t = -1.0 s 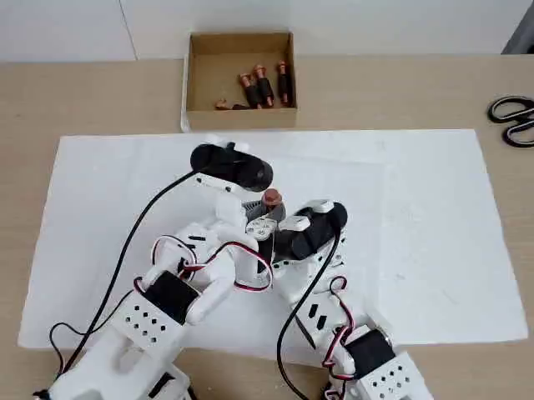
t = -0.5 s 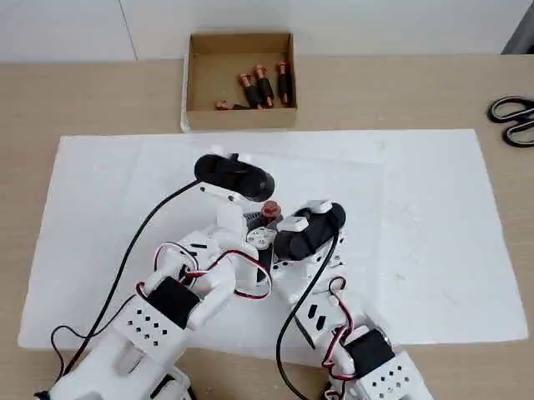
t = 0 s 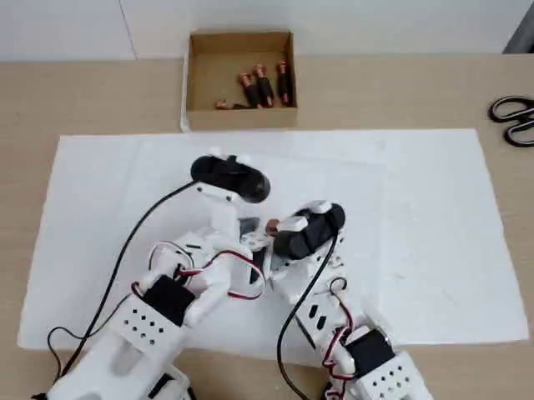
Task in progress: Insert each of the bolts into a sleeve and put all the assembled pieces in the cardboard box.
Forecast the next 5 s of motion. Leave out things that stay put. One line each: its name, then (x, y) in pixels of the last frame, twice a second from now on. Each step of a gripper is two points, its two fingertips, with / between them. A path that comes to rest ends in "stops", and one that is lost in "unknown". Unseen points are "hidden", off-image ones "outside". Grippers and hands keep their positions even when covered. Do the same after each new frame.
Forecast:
copper bolt: (273, 232) hidden (277, 228) (290, 214) hidden hidden hidden (231, 83) stops
black sleeve: hidden hidden (278, 233) (290, 220) hidden hidden hidden (224, 86) stops
left gripper: (259, 218)/(283, 224) (227, 204)/(284, 214) (169, 178)/(230, 174) (98, 192)/(164, 174) (102, 192)/(171, 175) (103, 194)/(172, 178) (104, 194)/(173, 178) (104, 194)/(173, 178) (107, 189)/(171, 182) (101, 202)/(169, 198) (100, 210)/(169, 208)
right gripper: (264, 233)/(283, 230) (264, 233)/(283, 230) (267, 230)/(286, 227) (278, 193)/(296, 190) (269, 96)/(286, 92) (247, 78)/(263, 74) (242, 82)/(262, 77) (246, 65)/(272, 60) (265, 0)/(294, 0) (347, 0)/(407, 0) (425, 55)/(492, 62)

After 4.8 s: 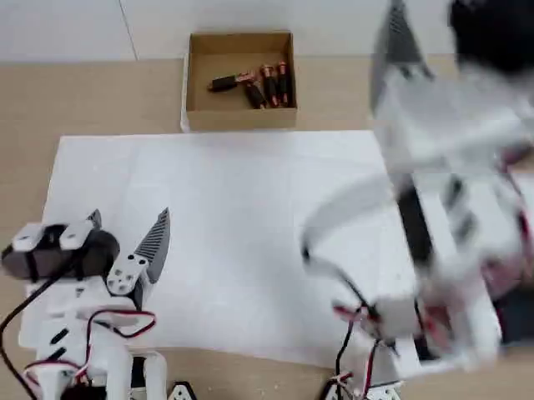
left gripper: (98, 209)/(168, 208) (104, 212)/(172, 210) (115, 215)/(177, 216) (130, 219)/(183, 225) (140, 224)/(187, 233) stops
right gripper: (396, 0)/(476, 0) (468, 139)/(517, 155) (460, 202)/(496, 217) (398, 215)/(432, 218) (358, 230)/(388, 225) (353, 241)/(378, 235) stops

